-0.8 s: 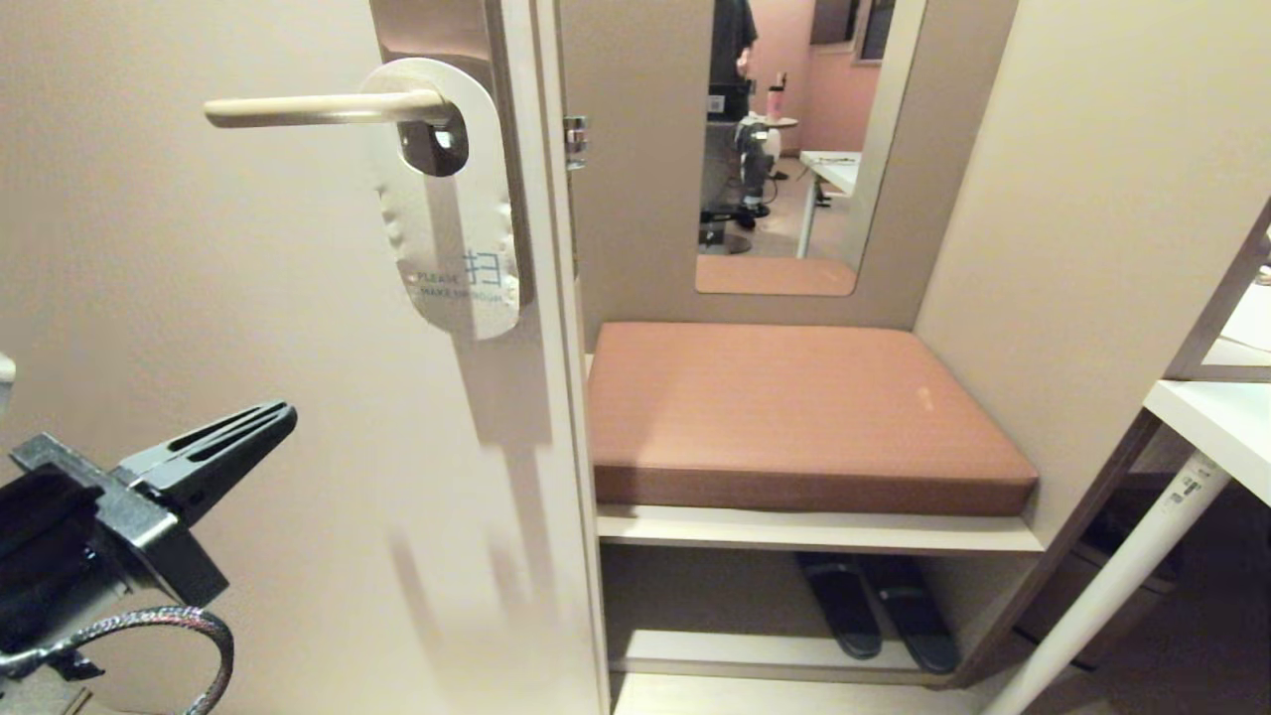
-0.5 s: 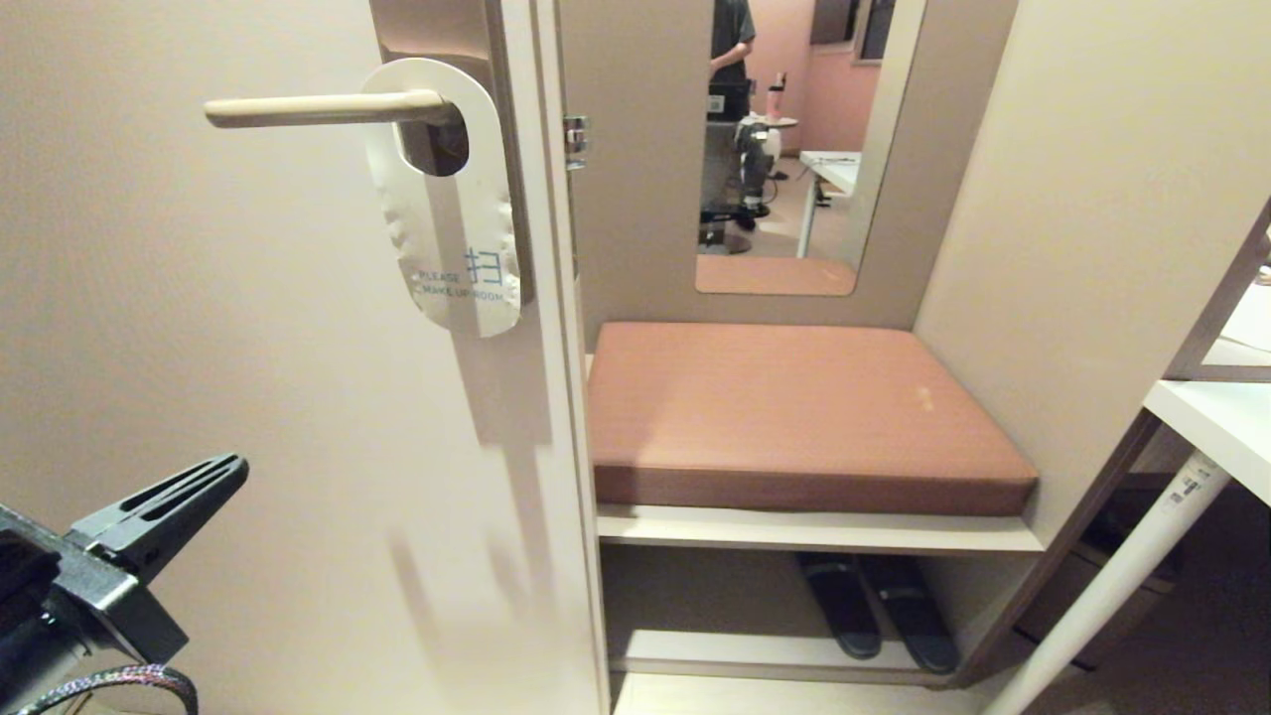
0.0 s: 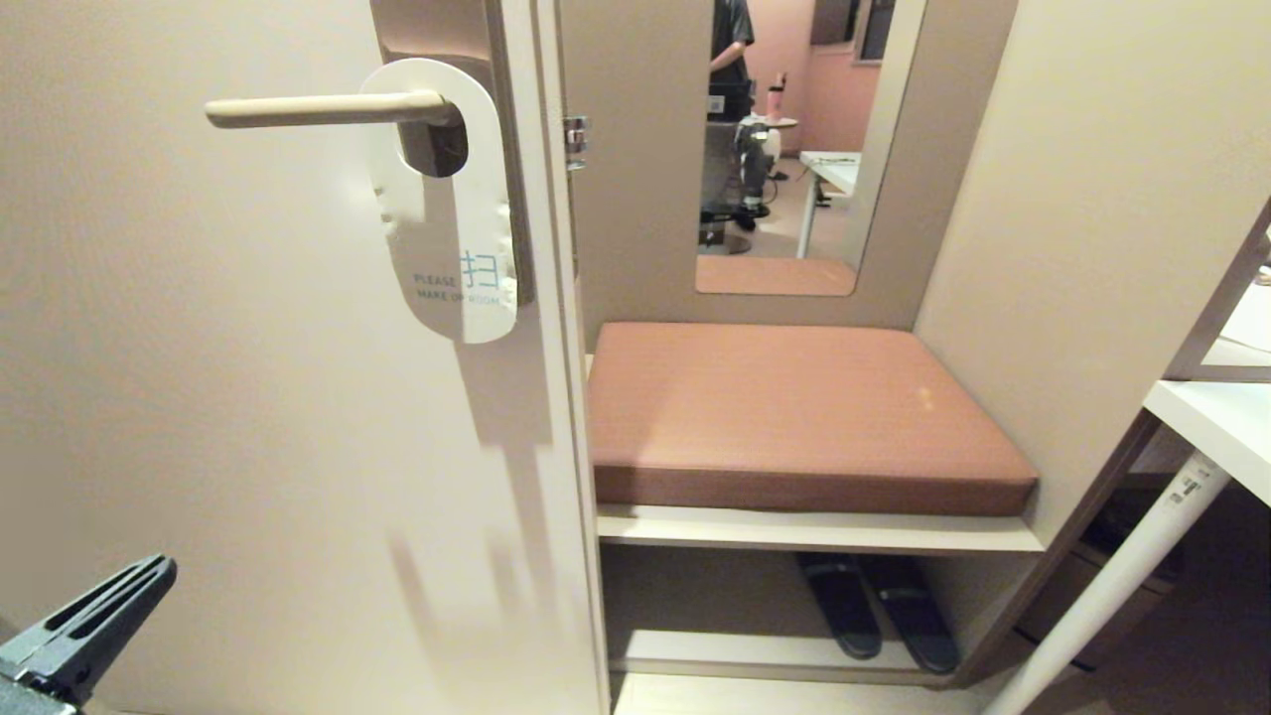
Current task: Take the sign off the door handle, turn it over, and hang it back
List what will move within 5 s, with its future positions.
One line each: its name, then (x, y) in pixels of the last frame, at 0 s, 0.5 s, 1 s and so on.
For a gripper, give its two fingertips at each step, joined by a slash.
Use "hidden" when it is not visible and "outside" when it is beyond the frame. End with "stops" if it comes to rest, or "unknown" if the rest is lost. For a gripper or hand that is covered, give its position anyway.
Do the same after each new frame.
robot's left gripper: (165, 568)/(168, 569) (110, 693)/(113, 693) outside outside outside stops

